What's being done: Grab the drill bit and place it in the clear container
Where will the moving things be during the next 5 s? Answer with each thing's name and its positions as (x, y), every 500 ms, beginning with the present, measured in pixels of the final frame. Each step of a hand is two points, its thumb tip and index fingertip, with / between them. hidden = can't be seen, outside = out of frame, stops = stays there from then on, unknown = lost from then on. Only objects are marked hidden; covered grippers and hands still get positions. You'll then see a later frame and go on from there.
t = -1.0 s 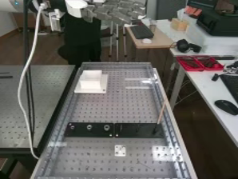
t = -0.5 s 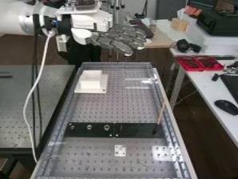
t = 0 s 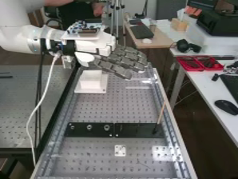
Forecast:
five-fingered robot hand: (129, 77)/(143, 70) (132, 100)/(145, 93) (137, 120)/(149, 114) (144, 132)/(156, 127) (152, 139)/(164, 134) (156, 141)/(167, 136) (160, 143)/(171, 137) (162, 143)/(172, 137) (163, 142)/(173, 136) (164, 139)/(175, 134) (166, 137)/(176, 131)

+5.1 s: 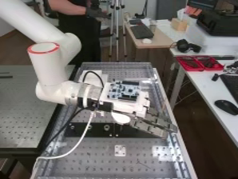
five-fingered robot hand: (166, 137)/(177, 131) (160, 92)/(170, 86) (155, 47)/(163, 41) (155, 37)/(162, 31) (158, 50)/(164, 46) (160, 64)/(166, 60) (161, 72)/(165, 69) (158, 76)/(164, 73) (157, 69)/(164, 65) (149, 58)/(158, 52) (146, 53)/(156, 47)

